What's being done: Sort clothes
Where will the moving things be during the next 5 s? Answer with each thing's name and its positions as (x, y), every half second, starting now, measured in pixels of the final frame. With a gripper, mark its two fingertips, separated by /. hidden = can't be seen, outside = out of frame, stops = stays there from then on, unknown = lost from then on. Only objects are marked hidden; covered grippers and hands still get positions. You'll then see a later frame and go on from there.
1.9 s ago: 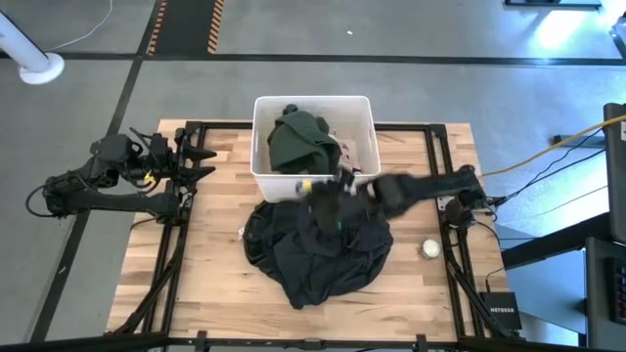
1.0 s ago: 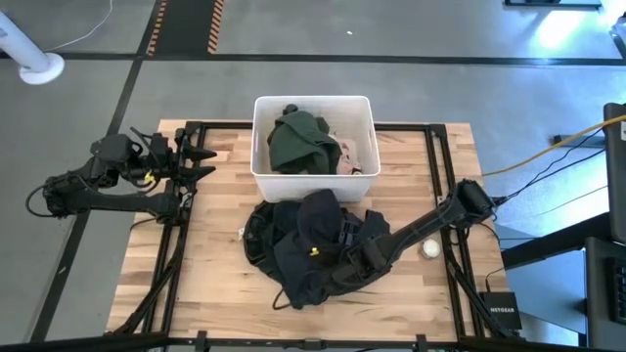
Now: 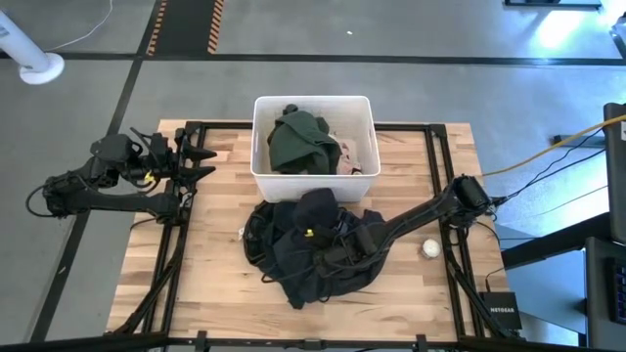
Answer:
dark navy garment: (330, 248) (326, 245) (314, 230) (315, 202) (336, 154) (356, 105) (347, 95) (320, 110) (320, 134) (322, 143) (322, 144)
robot's right gripper: (320, 237)/(321, 235) (309, 231)/(310, 230) (298, 213)/(298, 212) (307, 162)/(308, 161) (311, 103)/(312, 103) (356, 24)/(358, 24) (329, 48)/(331, 47) (292, 66)/(293, 65) (311, 103)/(312, 102) (316, 139)/(316, 138) (303, 145)/(309, 141)

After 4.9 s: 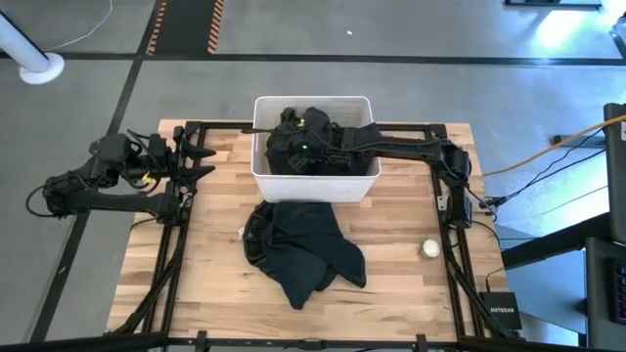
robot's left gripper: (218, 154)/(217, 168) (218, 155)/(218, 168) (219, 158)/(219, 170) (227, 160)/(226, 172) (250, 189)/(249, 201) (239, 213)/(240, 222) (242, 226)/(243, 234) (250, 229)/(252, 237) (264, 240)/(265, 249) (278, 249)/(278, 257) (283, 251)/(284, 259)
robot's right gripper: (304, 148)/(308, 145) (295, 135)/(308, 123) (292, 220)/(299, 201) (315, 274)/(323, 255) (320, 273)/(328, 256) (323, 269)/(329, 252) (312, 270)/(317, 253) (291, 269)/(295, 252) (284, 271)/(285, 253) (290, 261)/(291, 244) (288, 256)/(290, 244)

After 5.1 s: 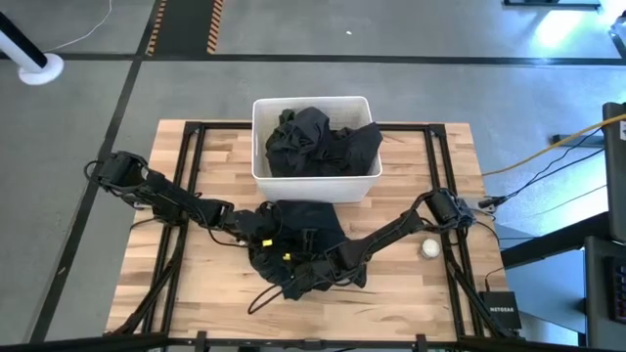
dark teal sweatpants: (304, 246) (306, 245) (307, 242) (310, 225) (317, 185) (324, 146) (327, 130) (327, 150) (326, 170) stops
robot's left gripper: (284, 251)/(284, 259) (281, 249)/(280, 258) (266, 234)/(264, 244) (255, 196)/(254, 208) (230, 155)/(233, 167) (230, 156)/(233, 168) (233, 158)/(236, 171) stops
robot's right gripper: (289, 253)/(290, 245) (293, 251)/(293, 248) (301, 250)/(302, 247) (305, 236)/(306, 232) (298, 188)/(300, 184) (327, 83)/(331, 79) (320, 53)/(323, 49) (297, 130)/(297, 126) (293, 149)/(299, 137) (285, 161)/(292, 141) (318, 245)/(319, 225)

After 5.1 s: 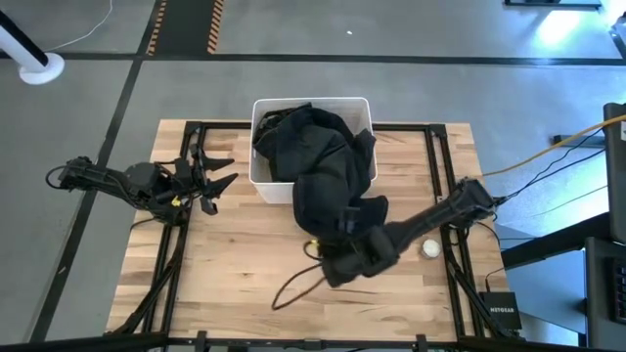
dark teal sweatpants: (324, 174) (323, 175) (322, 176) (322, 177) (314, 188) (302, 190) (293, 149) (297, 148) (300, 148) (303, 148) (305, 151)
robot's right gripper: (324, 245)/(327, 226) (347, 233)/(357, 218) (351, 209)/(362, 197) (340, 216)/(348, 202) (323, 219)/(324, 218) (303, 198)/(304, 198) (312, 115)/(312, 114) (329, 71)/(329, 70) (338, 118)/(338, 118) (335, 142)/(337, 140) (331, 146)/(337, 137)

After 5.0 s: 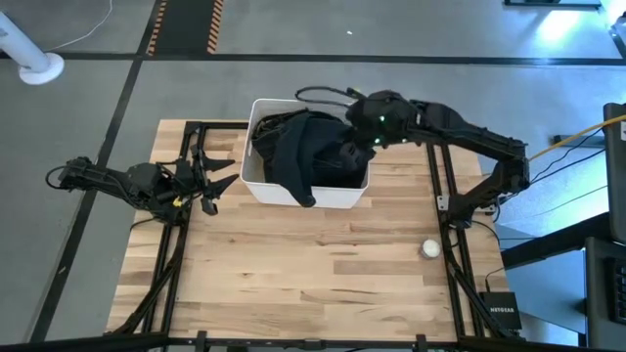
robot's left gripper: (237, 163)/(240, 176) (236, 163)/(240, 175) (237, 163)/(240, 176) (237, 163)/(240, 176) (235, 166)/(238, 180) (235, 185)/(235, 190) (237, 193)/(237, 194) (235, 197)/(235, 198) stops
robot's right gripper: (331, 146)/(337, 137) (295, 151)/(301, 141) (285, 158)/(290, 150) (285, 139)/(291, 129) (305, 193)/(306, 182) (338, 221)/(338, 219) (359, 210)/(359, 209) (357, 212)/(357, 211) (366, 199)/(366, 197) (378, 196)/(378, 194) (386, 194)/(387, 192)

